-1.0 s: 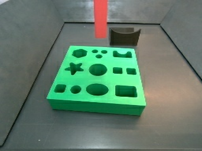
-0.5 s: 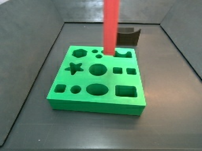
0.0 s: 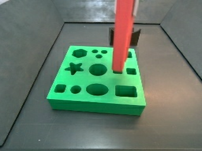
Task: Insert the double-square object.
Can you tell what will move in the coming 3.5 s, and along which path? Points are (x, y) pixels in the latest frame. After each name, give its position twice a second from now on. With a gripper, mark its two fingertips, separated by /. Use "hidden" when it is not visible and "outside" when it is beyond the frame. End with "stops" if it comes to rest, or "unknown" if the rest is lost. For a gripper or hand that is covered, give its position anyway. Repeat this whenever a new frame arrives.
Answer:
red double-square peg: (123, 33) (132, 39) (138, 43) (139, 44) (138, 44) (137, 44) (131, 43) (126, 48)
robot gripper: (116, 14)/(134, 16) (125, 24)/(143, 28) (132, 31)/(147, 35) (135, 32)/(144, 38) (136, 33)/(141, 39) (136, 33)/(137, 39) (131, 33)/(131, 39) (126, 39)/(126, 45)

